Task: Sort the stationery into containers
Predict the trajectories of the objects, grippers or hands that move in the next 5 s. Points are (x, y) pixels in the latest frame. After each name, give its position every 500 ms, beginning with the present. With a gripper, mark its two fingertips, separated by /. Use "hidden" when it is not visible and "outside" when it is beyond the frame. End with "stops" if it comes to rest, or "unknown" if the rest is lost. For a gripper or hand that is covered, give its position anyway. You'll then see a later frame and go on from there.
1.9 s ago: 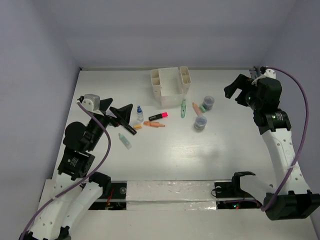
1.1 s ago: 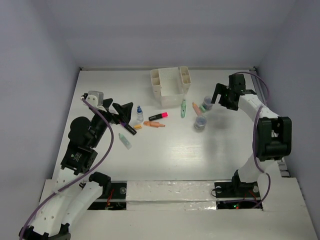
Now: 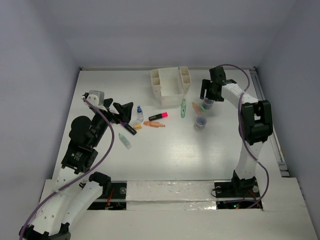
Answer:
small clear round jar: (208, 103) (208, 103) (190, 78) (173, 52) (169, 62) (167, 69) (167, 77) (167, 83) stops
robot's right gripper: (203, 98)/(216, 100) (205, 98)/(215, 100) (207, 88)/(217, 89) (172, 49)/(183, 48) (161, 63)/(171, 62) (163, 65)/(172, 64) (164, 73)/(173, 71) (162, 76)/(174, 74) (161, 69)/(175, 68) (160, 63)/(174, 63) (191, 91)/(203, 91)

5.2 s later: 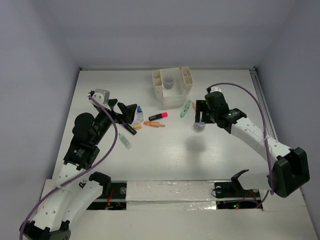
small clear round jar: (200, 124) (200, 123) (200, 123) (188, 103) (175, 83) (172, 83) (171, 86) (171, 89) (169, 89) stops
robot's right gripper: (196, 116)/(210, 116) (196, 124)/(210, 124) (195, 122)/(207, 122) (189, 103)/(200, 103) (170, 74)/(180, 73) (168, 81)/(178, 80) (169, 85)/(178, 83) (168, 90)/(177, 88) (164, 89)/(177, 87) (164, 85)/(176, 84) (161, 82)/(176, 80)

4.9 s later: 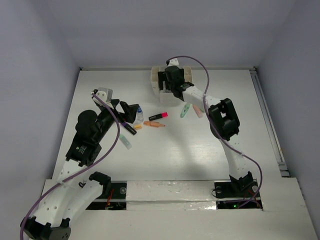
robot's left gripper: (120, 99)/(138, 104) (121, 100)/(139, 104) (119, 100)/(138, 102) (107, 105)/(124, 99) (107, 114)/(120, 109) (105, 119)/(118, 115) (105, 117)/(117, 113) (105, 116)/(114, 113) (117, 74)/(127, 71) (166, 69)/(176, 70) (169, 76)/(179, 77)
robot's right gripper: (162, 84)/(176, 82) (162, 85)/(174, 84) (168, 74)/(168, 74) (174, 92)/(179, 91) (183, 108)/(192, 106) (181, 111)/(191, 107) (180, 111)/(190, 108) (180, 112)/(189, 108) (182, 112)/(192, 108) (188, 108)/(199, 106) (189, 109)/(200, 106)

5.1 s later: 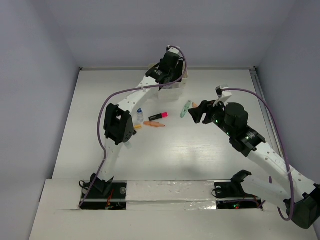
clear bottle with blue cap: (140, 115) (140, 115) (140, 115) (140, 115) (140, 115) (140, 115) (140, 115) (140, 115) (140, 115) (143, 106) (163, 73)
robot's left gripper: (169, 76)/(178, 77) (166, 79)/(175, 81) (166, 83)/(175, 85) (167, 85)/(175, 88) (166, 76)/(182, 80) (143, 61)/(163, 65) (114, 96)/(135, 98) (101, 103)/(122, 101) (104, 102)/(126, 101) stops
robot's right gripper: (189, 109)/(200, 106) (188, 110)/(199, 107) (187, 110)/(198, 108) (187, 110)/(197, 107) (186, 110)/(198, 107) (191, 112)/(193, 112) (168, 115)/(177, 112) (136, 110)/(147, 104) (135, 112)/(143, 108) (137, 106)/(140, 104) (172, 51)/(175, 51)

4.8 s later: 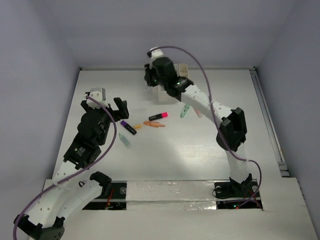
clear bottle with blue cap: (149, 86) (186, 53) (184, 60) (185, 65) (184, 68) (184, 71) (184, 71) (184, 71) (184, 71) hidden (184, 71)
black highlighter with purple cap: (129, 127) (129, 127) (129, 127) (129, 127) (129, 127) (129, 127) (129, 127) (127, 128) (124, 127) hidden (136, 103)
robot's left gripper: (104, 102)/(125, 101) (106, 102)/(127, 101) (106, 102)/(127, 101) (106, 102)/(126, 100) (114, 107)/(130, 105) (123, 113)/(131, 111) (120, 123)/(128, 119) (121, 125)/(127, 122) (119, 119)/(122, 117) (117, 88)/(121, 86) (138, 97)/(141, 98)
robot's right gripper: (146, 77)/(150, 76) (186, 45)/(190, 44) (184, 52)/(187, 52) (186, 57)/(189, 57) (180, 60)/(189, 59) (181, 64)/(191, 63) (180, 75)/(189, 73) (178, 76)/(187, 73) (174, 78)/(185, 75) (157, 86)/(161, 84) (149, 89)/(154, 87)

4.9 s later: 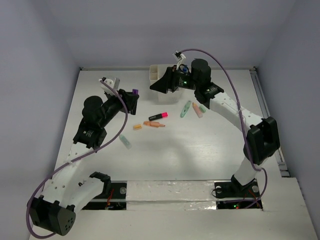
black highlighter with purple cap: (134, 101) (145, 114) (145, 116) (145, 117) (146, 117) (155, 102) (180, 75) (187, 72) hidden hidden (185, 83)
robot's left gripper: (134, 93)/(138, 94) (147, 108)/(151, 110) (148, 109)/(151, 112) (149, 110)/(152, 113) (149, 110)/(152, 113) (140, 103)/(156, 116) (129, 98)/(147, 106) (127, 99)/(146, 105) stops
robot's right gripper: (150, 88)/(155, 85) (149, 95)/(154, 93) (145, 108)/(150, 106) (145, 110)/(149, 109) (147, 111)/(148, 111) (158, 92)/(160, 92) (185, 66)/(187, 67) (188, 66)/(190, 66) (183, 69)/(194, 69) (167, 91)/(169, 91) (158, 122)/(166, 121)

